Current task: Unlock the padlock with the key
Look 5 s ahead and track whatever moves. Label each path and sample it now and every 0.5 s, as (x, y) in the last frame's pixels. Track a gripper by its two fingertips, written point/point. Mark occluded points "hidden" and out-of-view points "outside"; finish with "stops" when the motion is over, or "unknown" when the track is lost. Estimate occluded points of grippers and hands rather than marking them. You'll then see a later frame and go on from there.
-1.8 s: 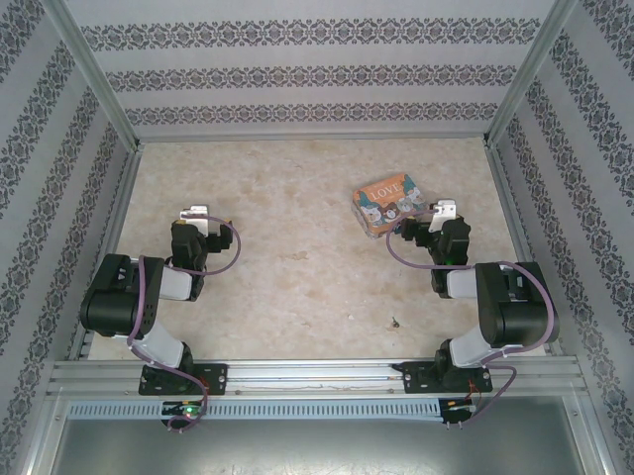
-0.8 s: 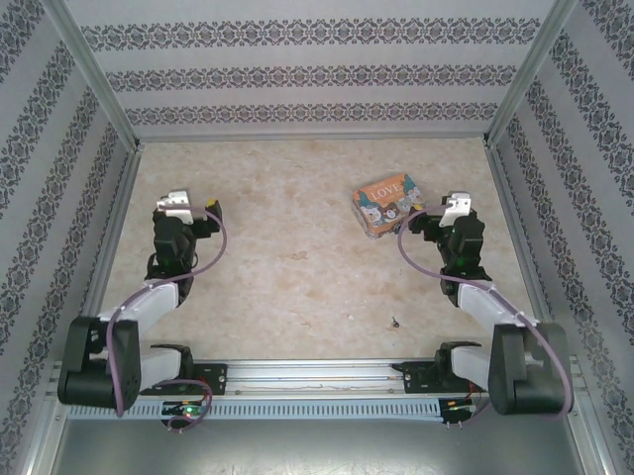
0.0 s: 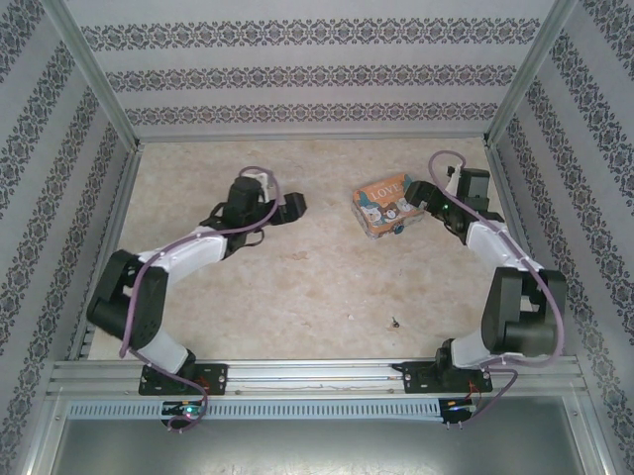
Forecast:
orange LOVE tin box: (390, 205) (390, 205) (379, 207) (368, 210) (350, 213) (336, 213) (330, 214) stops
small blue padlock: (398, 230) (398, 230) (382, 233) (366, 236) (342, 237) (324, 235) (317, 235) stops
robot's left gripper: (273, 207)/(301, 202) (335, 221)/(359, 213) (353, 222)/(374, 211) (352, 220)/(372, 208) (319, 211)/(338, 197) (299, 202)/(318, 187) (272, 191)/(292, 177) (250, 215)/(274, 206) (244, 232)/(270, 225) stops
robot's right gripper: (412, 191)/(438, 205) (406, 179)/(431, 193) (399, 183)/(422, 195) (392, 198)/(413, 209) (358, 218)/(378, 226) (332, 225)/(355, 231) (350, 219)/(378, 223) (377, 269)/(399, 275) (392, 312)/(407, 318) (391, 317)/(403, 321) (392, 321)/(402, 324)

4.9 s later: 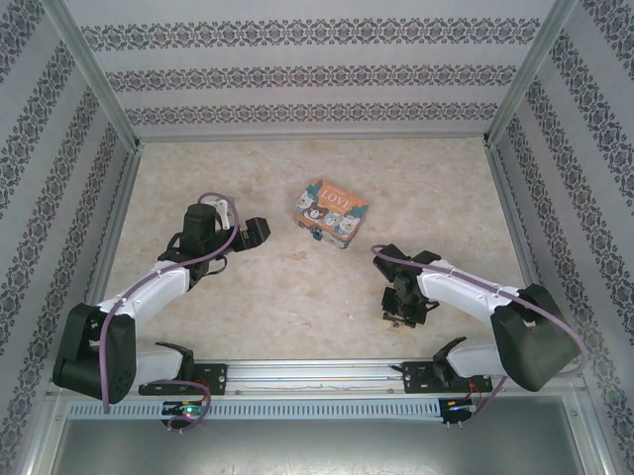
robot's left gripper: (241, 233)/(266, 226) (241, 233)/(267, 226) (241, 231)/(266, 225) (240, 214)/(265, 206) (258, 209)/(274, 197) (277, 216)/(280, 190) (295, 218)/(291, 189) (294, 211)/(290, 190) (294, 207)/(291, 195) (292, 206)/(291, 199) (291, 205)/(290, 201)
robot's right gripper: (392, 320)/(402, 323) (394, 323)/(399, 325) (395, 325)/(395, 325) (372, 298)/(372, 298) (334, 239)/(334, 239) (309, 217)/(309, 217) (291, 206)/(291, 206) stops

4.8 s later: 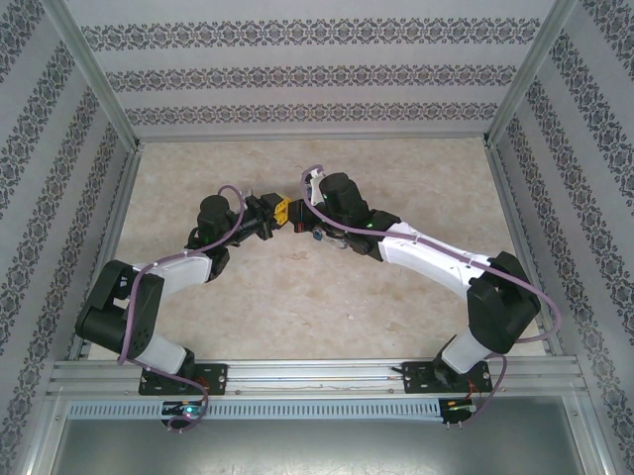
small metal key: hidden hidden hidden (276, 197) (268, 186) (270, 181) (271, 180) (271, 179) (278, 185) hidden hidden
robot's left gripper: (292, 206)/(290, 200) (291, 205)/(290, 203) (290, 204)/(290, 204) (278, 184)/(278, 184) (265, 169)/(265, 169) (273, 167)/(273, 167) (274, 166)/(274, 166) (275, 166)/(275, 166) (271, 165)/(273, 166) (250, 169)/(259, 170) (250, 212)/(267, 213)
robot's right gripper: (288, 209)/(288, 209) (288, 207)/(288, 207) (292, 211)/(292, 211) (302, 199)/(311, 199) (307, 190)/(320, 192) (293, 191)/(301, 190) (276, 186)/(282, 185) (273, 183)/(274, 182) (275, 186)/(275, 186) (306, 204)/(306, 204) (343, 221)/(343, 221)

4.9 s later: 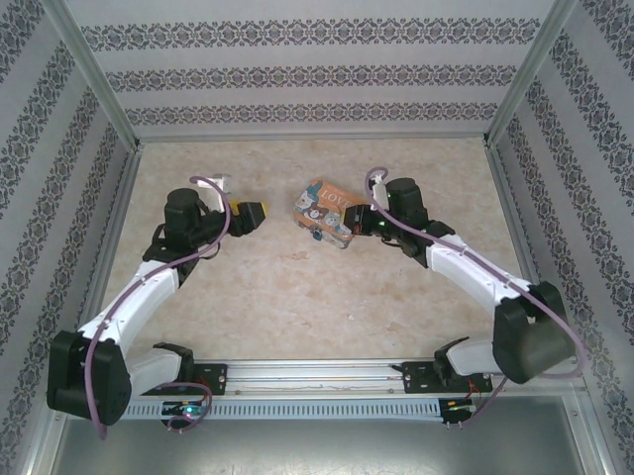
orange LOVE tin box: (330, 214) (330, 214) (330, 214) (330, 214) (318, 218) stops
small blue padlock: (317, 235) (317, 235) (317, 235) (317, 235) (306, 240) (304, 243) (304, 243) (304, 243) hidden hidden hidden
robot's left gripper: (249, 204)/(265, 206) (263, 231)/(280, 234) (270, 231)/(286, 235) (271, 230)/(287, 234) (276, 231)/(291, 235) (288, 244)/(299, 248) (291, 243)/(302, 247) (298, 239)/(309, 244) (301, 240)/(311, 244) (302, 240)/(311, 245) (307, 242)/(316, 245)
robot's right gripper: (342, 216)/(342, 216) (335, 211)/(335, 211) (326, 199)/(326, 199) (324, 204)/(324, 204) (313, 210)/(313, 210) stops

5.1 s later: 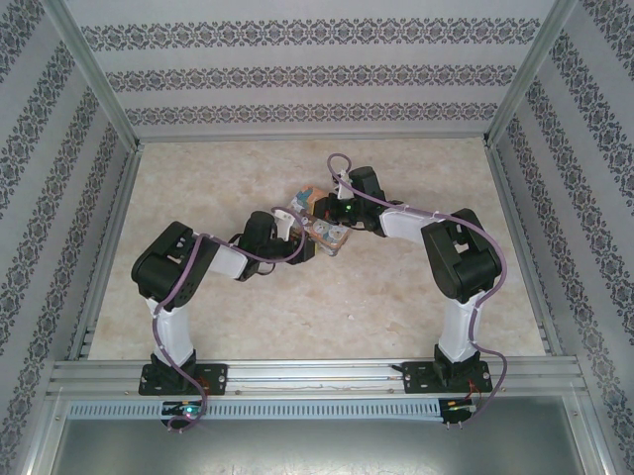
robot's left gripper: (309, 244)/(317, 247) (308, 243)/(316, 245) (310, 242)/(316, 242) (312, 241)/(315, 241) (314, 236)/(317, 235) (315, 234)/(318, 232) stops
robot's right gripper: (312, 213)/(312, 213) (312, 213)/(312, 213) (313, 212)/(313, 212) (315, 214)/(315, 214) (331, 227)/(331, 227) (329, 254)/(329, 254) (332, 249)/(332, 249) (332, 249)/(332, 249) stops

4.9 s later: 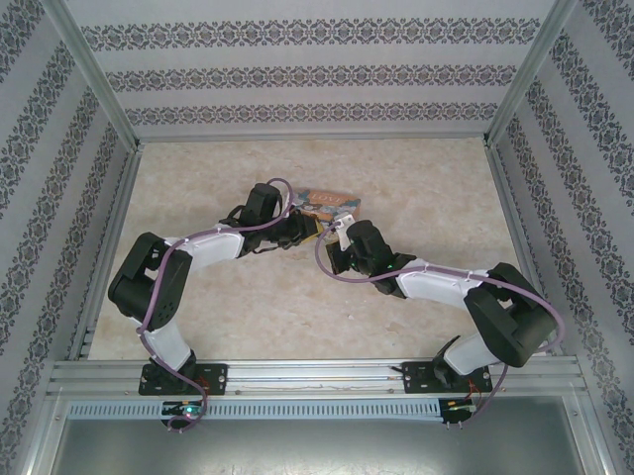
robot's left gripper: (317, 233)/(319, 231) (317, 232)/(320, 231) (318, 233)/(320, 231) (318, 232)/(320, 231) (317, 231)/(320, 229) (314, 227)/(317, 225) (312, 234)/(315, 232) (308, 241)/(315, 236) (290, 229)/(300, 222) (282, 237)/(290, 230) (291, 242)/(295, 234)
robot's right gripper: (330, 245)/(330, 245) (330, 244)/(330, 244) (332, 244)/(332, 244) (331, 242)/(331, 242) (327, 239)/(327, 239) (323, 233)/(323, 233) (321, 241)/(321, 241) (320, 246)/(320, 246) (320, 248)/(320, 248) stops

